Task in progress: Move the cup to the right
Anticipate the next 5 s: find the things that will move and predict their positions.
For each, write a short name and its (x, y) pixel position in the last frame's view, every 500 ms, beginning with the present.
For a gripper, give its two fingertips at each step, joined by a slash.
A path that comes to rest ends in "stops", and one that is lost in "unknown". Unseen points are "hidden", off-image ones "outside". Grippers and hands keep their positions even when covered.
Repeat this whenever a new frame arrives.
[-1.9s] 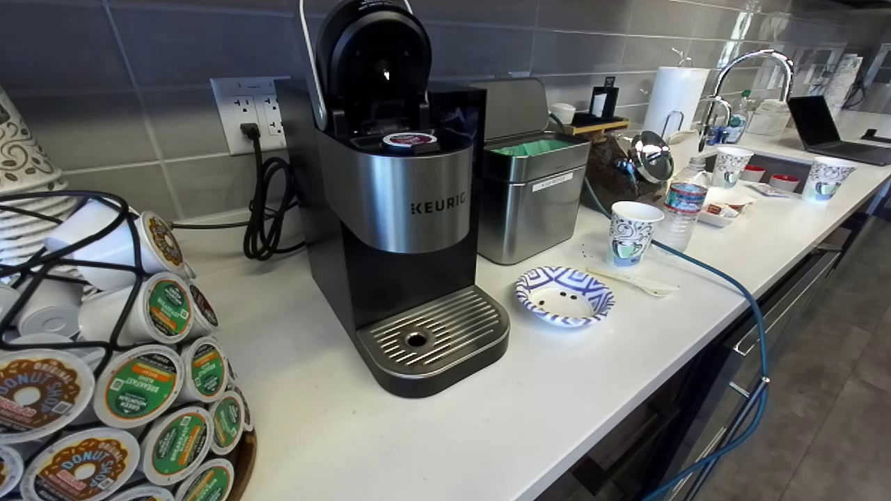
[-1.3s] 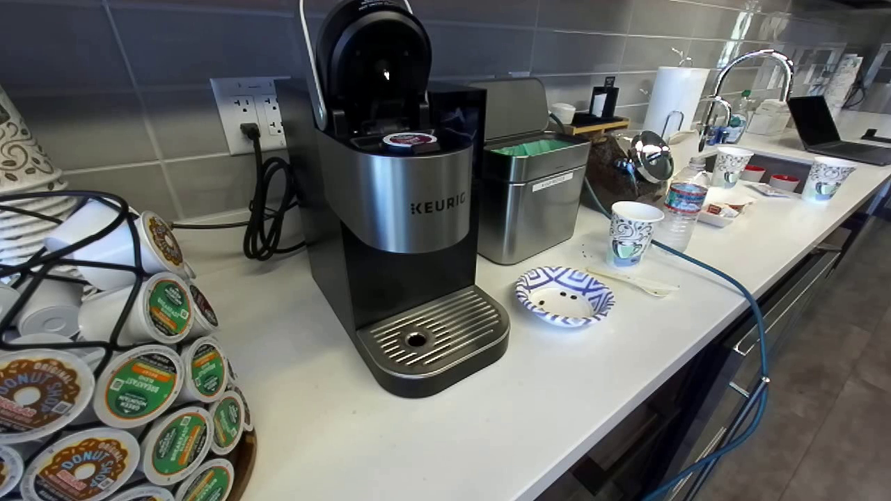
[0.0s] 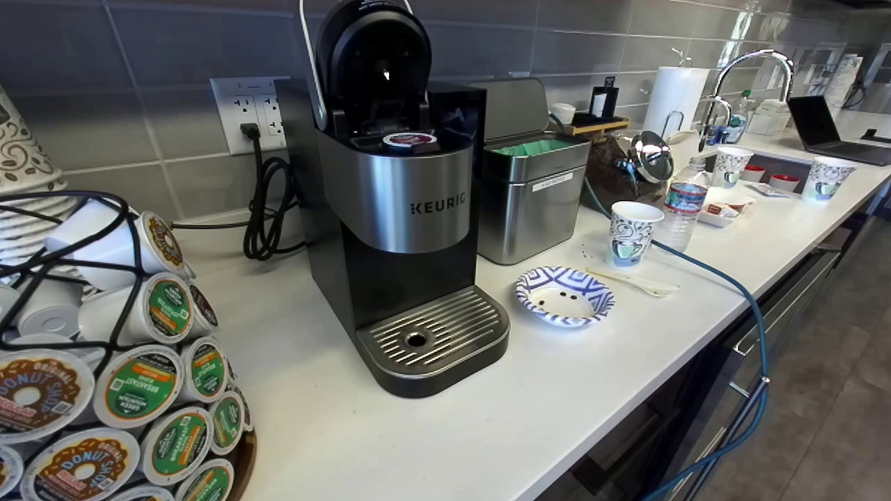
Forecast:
gripper: outside outside (879, 169)/(813, 170) (873, 173)/(806, 174) (842, 201)/(761, 195) (800, 206)/(723, 196) (785, 213)/(712, 201) (740, 230)/(676, 217) (710, 221)/(652, 206) (685, 226)/(641, 211) (661, 228)/(642, 221)

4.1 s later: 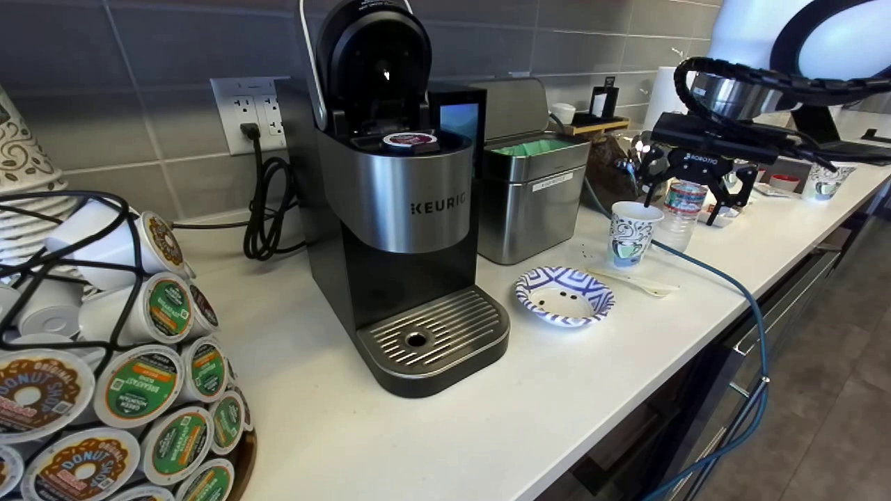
patterned paper cup: (633, 232) (634, 232) (635, 232) (639, 228) (676, 162) (725, 94) (768, 113) (787, 148) (796, 182) (803, 199) (807, 202)
gripper: (707, 221)/(650, 205) (682, 227)/(640, 212) (659, 227)/(644, 221) (664, 216)/(662, 215) (709, 143)/(706, 143) (761, 78)/(759, 77) (802, 97)/(800, 96) (816, 134)/(815, 133) (815, 165)/(814, 164) (823, 191)/(822, 190) (822, 186)/(821, 186)

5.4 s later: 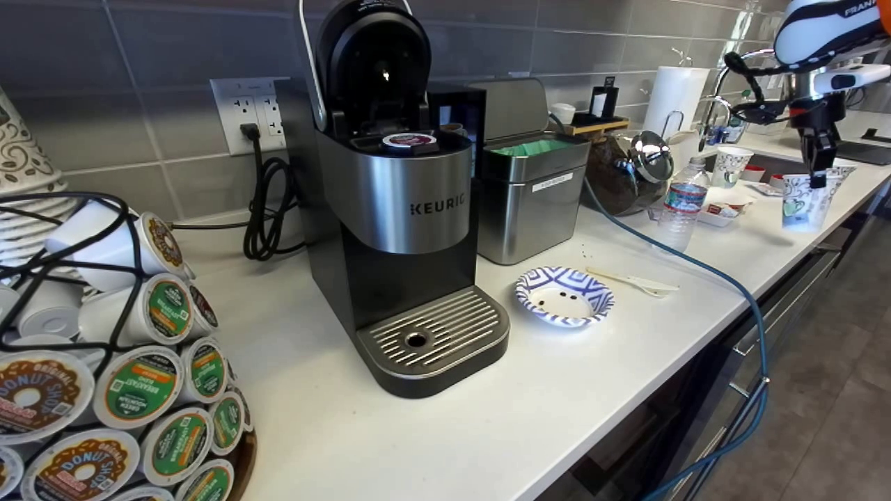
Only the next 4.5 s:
patterned paper cup: (806, 202) (779, 193) (768, 191) (778, 196) (790, 202) (801, 207) (794, 207) (788, 205) stops
gripper: (821, 186)/(820, 186) (795, 183)/(794, 183) (780, 185)/(780, 184) (798, 184)/(798, 183) (810, 195)/(809, 195) (813, 197)/(812, 197) (806, 198)/(806, 197) (799, 195)/(799, 195) (793, 194)/(791, 186) (811, 180)/(804, 163)

